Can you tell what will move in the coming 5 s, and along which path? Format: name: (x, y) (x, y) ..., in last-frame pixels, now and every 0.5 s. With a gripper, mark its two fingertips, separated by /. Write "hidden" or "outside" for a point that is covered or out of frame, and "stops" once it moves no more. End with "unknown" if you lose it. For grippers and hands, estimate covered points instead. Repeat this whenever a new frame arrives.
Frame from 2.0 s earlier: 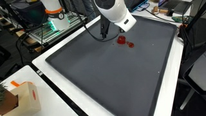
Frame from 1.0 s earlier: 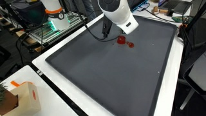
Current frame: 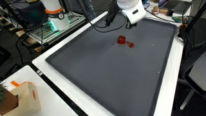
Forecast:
thin wooden stick: (129, 29) (133, 26) (129, 27) (121, 29) (117, 33) (114, 37) (112, 40) (114, 42) (116, 42) (119, 43) (121, 43)
gripper: (133, 26)/(133, 24) (133, 23)/(134, 22) (130, 23)/(131, 22) (124, 25)/(125, 25) (120, 26)/(121, 27) (117, 31)/(119, 32) (116, 35)/(117, 36) (118, 36)/(119, 37) (120, 37)/(121, 37) (122, 38)/(123, 39) (125, 38)/(125, 39)

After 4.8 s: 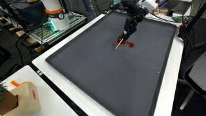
thin wooden stick: (120, 43) (122, 43) (126, 39) (130, 34) (132, 28) (132, 25) (133, 23) (133, 23) (134, 25) (133, 30) (133, 35)
gripper: (124, 38)/(124, 39) (126, 38)/(127, 38) (129, 35)/(130, 35) (134, 29)/(134, 29) (134, 24)/(135, 23) (134, 20)/(134, 19) (135, 18)/(135, 18) (135, 18)/(135, 17) (137, 20)/(137, 19) (139, 27)/(139, 26) (136, 32)/(136, 31)

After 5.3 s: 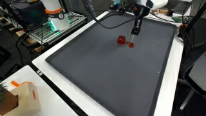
thin wooden stick: (133, 38) (134, 40) (134, 41) (134, 41) (134, 41) (136, 37) (138, 28) (139, 23) (139, 21) (139, 20) (140, 22)
gripper: (135, 35)/(135, 33) (135, 37)/(136, 35) (136, 38)/(136, 37) (136, 38)/(136, 37) (135, 38)/(136, 37) (138, 34)/(138, 32) (140, 24)/(141, 23) (141, 18)/(141, 17) (142, 15)/(142, 14) (142, 14)/(142, 13) (143, 18)/(143, 16)

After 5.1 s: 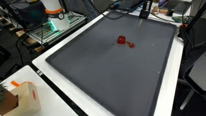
thin wooden stick: (141, 23) (140, 27) (139, 33) (137, 36) (136, 38) (135, 41) (133, 43) (133, 42) (135, 40) (138, 38) (140, 35)
gripper: (143, 19)/(143, 17) (140, 25)/(141, 23) (139, 28)/(139, 26) (139, 30)/(139, 29) (138, 32)/(139, 30) (138, 34)/(139, 32) (137, 35)/(138, 33) (137, 36)/(138, 34) (140, 34)/(141, 33) (142, 32)/(143, 30) (144, 31)/(145, 29)

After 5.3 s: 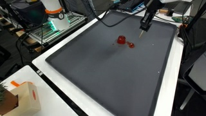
thin wooden stick: (142, 33) (138, 32) (135, 31) (133, 30) (133, 30) (130, 33) (126, 37) (120, 37) (119, 39) (120, 41) (121, 43)
gripper: (143, 30)/(144, 29) (140, 30)/(141, 28) (137, 27)/(138, 26) (136, 26)/(136, 25) (136, 26)/(137, 25) (134, 28)/(135, 28) (129, 32)/(130, 32) (123, 33)/(124, 33) (124, 35)/(125, 35) (126, 37)/(126, 37) (126, 39)/(126, 39)

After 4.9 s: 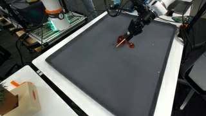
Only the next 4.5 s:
thin wooden stick: (121, 42) (122, 43) (124, 43) (128, 42) (133, 40) (136, 37) (133, 34) (131, 31) stops
gripper: (126, 38)/(126, 39) (126, 39)/(127, 40) (129, 39)/(129, 39) (132, 38)/(133, 39) (138, 36)/(138, 36) (141, 33)/(142, 33) (137, 29)/(138, 28) (134, 27)/(135, 26) stops

